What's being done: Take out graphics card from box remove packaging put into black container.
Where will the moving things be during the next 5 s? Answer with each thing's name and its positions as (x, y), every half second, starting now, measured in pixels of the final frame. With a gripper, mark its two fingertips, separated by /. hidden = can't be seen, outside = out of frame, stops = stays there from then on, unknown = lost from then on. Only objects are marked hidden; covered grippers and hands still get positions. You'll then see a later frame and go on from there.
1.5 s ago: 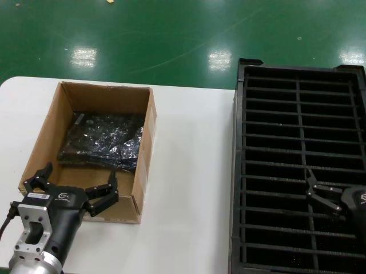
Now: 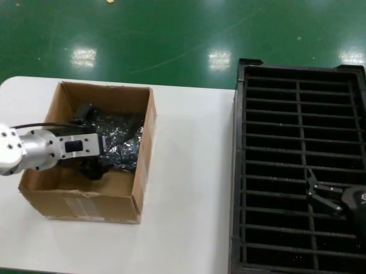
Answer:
graphics card: (101, 140) (101, 141) (101, 141) (102, 142) (102, 142) (105, 124) (105, 90) (143, 104) (170, 136) stops
translucent grey anti-static bag: (103, 140) (103, 141) (104, 141) (104, 142) (105, 142) (107, 124) (110, 89) (153, 103) (178, 136) stops
robot's left gripper: (102, 115)/(109, 165) (107, 112)/(105, 157) (107, 122)/(104, 159) (103, 133)/(100, 152) (102, 141)/(101, 147) (93, 106)/(93, 109) (84, 71)/(84, 75) (129, 88)/(129, 92) (159, 118)/(158, 122) stops
robot's right gripper: (312, 165)/outside (312, 165)/outside (312, 165)/outside (312, 165)/outside (312, 165)/outside (312, 165)/outside (312, 165)/outside (312, 165)/outside (312, 165)/outside (305, 160)/outside (240, 147)/(298, 112)

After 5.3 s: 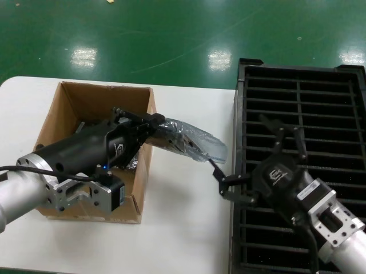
robot's right gripper: (214, 156)/(264, 115) (217, 162)/(250, 131) (221, 163)/(236, 146) (218, 138)/(222, 133) (204, 141)/(206, 138) (197, 138)/(199, 135) (190, 139)/(192, 135) (184, 145)/(190, 132) (178, 143)/(188, 123) (177, 148)/(196, 113) (182, 145)/(194, 124)

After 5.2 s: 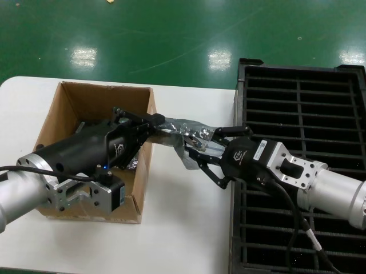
graphics card: (170, 138) (170, 138) (170, 139) (170, 140) (169, 138) (163, 134) (157, 128) (173, 129) (232, 127) (287, 138) (287, 139)
translucent grey anti-static bag: (175, 139) (174, 137) (174, 137) (174, 138) (173, 137) (169, 133) (166, 129) (166, 128) (174, 118) (175, 114) (175, 114)
robot's right gripper: (185, 143)/(194, 126) (183, 136)/(186, 131) (182, 138)/(183, 135) (183, 141)/(184, 138) (183, 139)/(186, 132) (175, 134)/(181, 125) (177, 129)/(181, 123) (197, 130)/(201, 123) (259, 134)/(264, 128) (319, 152)/(325, 145) (318, 154)/(324, 147)

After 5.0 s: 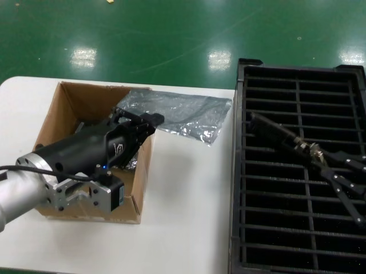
graphics card: (287, 139) (299, 198) (304, 208) (299, 214) (306, 208) (302, 212) (298, 208) (294, 206) (298, 205) stops
robot's right gripper: (318, 154)/(324, 147) (334, 198)/(336, 189) (340, 210)/(341, 201) (323, 211)/(323, 202) (326, 200)/(325, 192) (315, 207)/(313, 198) (310, 196)/(309, 188) (307, 196)/(305, 188) (311, 192)/(310, 184) (317, 191)/(316, 183) (316, 189)/(315, 182)

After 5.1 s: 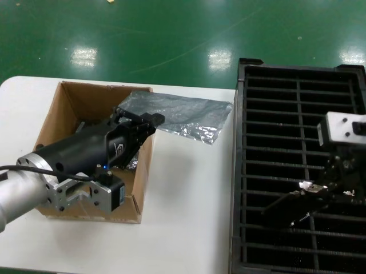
graphics card: (300, 205) (292, 210) (284, 215) (276, 220) (278, 221) stops
translucent grey anti-static bag: (176, 115) (176, 115) (176, 115) (176, 115) (176, 115) (176, 115) (176, 115) (188, 111) (205, 119) (201, 155) (194, 168)
robot's left gripper: (159, 118)/(159, 122) (159, 118)/(159, 122) (159, 118)/(159, 122) (159, 118)/(159, 122) (159, 118)/(159, 122) (159, 118)/(159, 122) (159, 118)/(159, 122) (168, 117)/(168, 121) (182, 113)/(184, 116) (190, 148)/(192, 149) (193, 148)/(199, 150)
robot's right gripper: (315, 189)/(314, 182) (309, 192)/(308, 185) (296, 208)/(295, 200) (294, 214)/(290, 196) (306, 208)/(307, 166) (341, 189)/(365, 136) (359, 174)/outside outside stops

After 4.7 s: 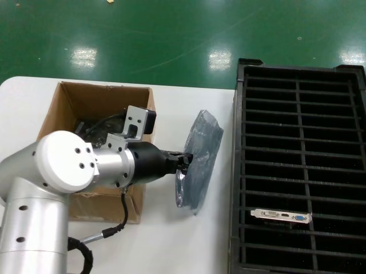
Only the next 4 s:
translucent grey anti-static bag: (198, 162) (191, 172) (187, 178) stops
robot's left gripper: (188, 155)/(192, 156) (189, 134)/(199, 137) (117, 21)/(146, 49) outside/(124, 54) (92, 24)/(138, 82) (86, 58)/(141, 104) (74, 94)/(135, 126) (59, 137)/(121, 152) (49, 165)/(111, 172)
robot's right gripper: outside outside outside outside (334, 172)/outside (313, 164)/(364, 134) (307, 159)/(363, 137) (312, 163)/outside (320, 170)/outside

